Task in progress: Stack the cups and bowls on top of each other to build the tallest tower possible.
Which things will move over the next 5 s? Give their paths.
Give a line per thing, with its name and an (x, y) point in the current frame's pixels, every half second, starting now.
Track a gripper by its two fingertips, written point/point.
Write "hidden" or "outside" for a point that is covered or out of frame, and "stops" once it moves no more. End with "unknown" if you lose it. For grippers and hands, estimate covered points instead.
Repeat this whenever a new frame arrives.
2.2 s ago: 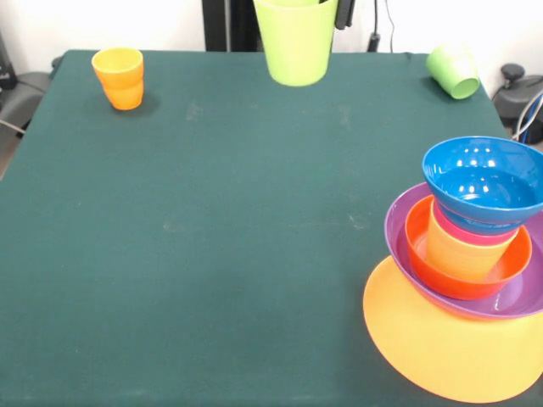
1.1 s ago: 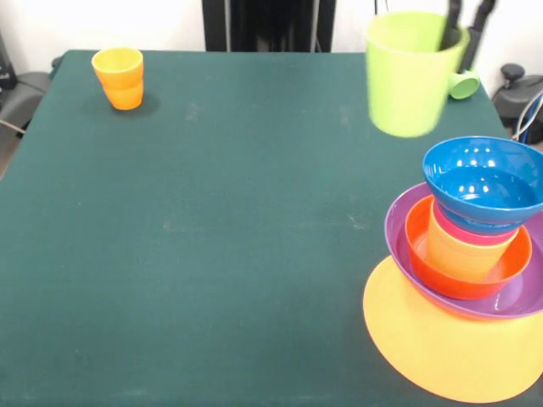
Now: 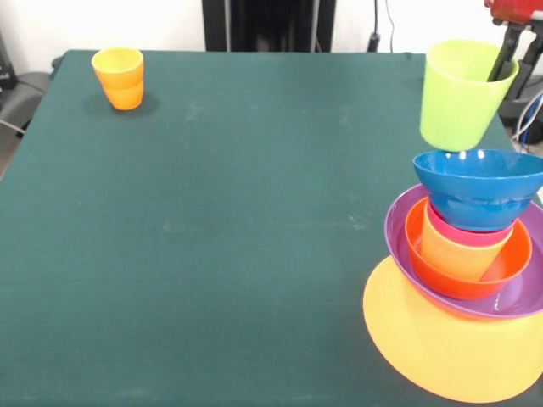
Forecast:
large light green cup: (465, 93) (489, 86) (498, 89) (512, 112) (522, 129) (532, 140) (541, 147) (525, 139) (506, 132) (487, 115) (469, 92)
black two-finger gripper: (490, 94)/(511, 100) (514, 88)/(533, 94) (524, 91)/(541, 97) (539, 113)/(541, 119) (541, 130)/(541, 136) (541, 140)/(541, 146) (541, 146)/(541, 152) (541, 136)/(541, 142) (539, 128)/(541, 134) (520, 115)/(536, 123) (500, 93)/(522, 103)

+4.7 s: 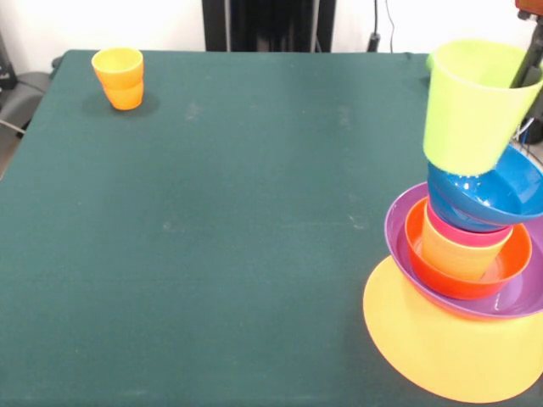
large light green cup: (478, 105) (465, 87) (459, 87) (453, 102) (448, 113) (448, 115) (451, 115) (456, 109) (468, 106) (479, 108) (490, 111)
black two-finger gripper: (510, 107)/(532, 116) (496, 88)/(518, 98) (490, 87)/(512, 96) (483, 102)/(505, 111) (476, 113)/(498, 122) (476, 115)/(498, 125) (478, 115)/(501, 125) (484, 109)/(506, 118) (496, 106)/(518, 116) (507, 108)/(529, 117) (518, 111)/(540, 120)

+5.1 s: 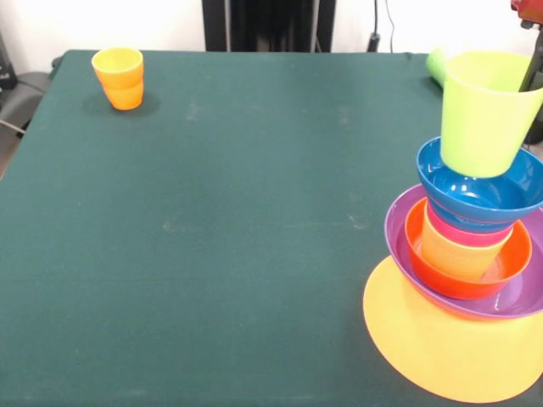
large light green cup: (493, 112) (508, 115) (507, 129) (500, 150) (494, 159) (494, 163) stops
black two-finger gripper: (521, 112)/(541, 121) (535, 115)/(541, 125) (534, 129)/(541, 138) (526, 151)/(541, 160) (515, 157)/(541, 167) (502, 153)/(541, 165) (510, 144)/(541, 156) (521, 119)/(541, 131) (501, 75)/(541, 86) (442, 36)/(516, 47) (409, 22)/(497, 34)

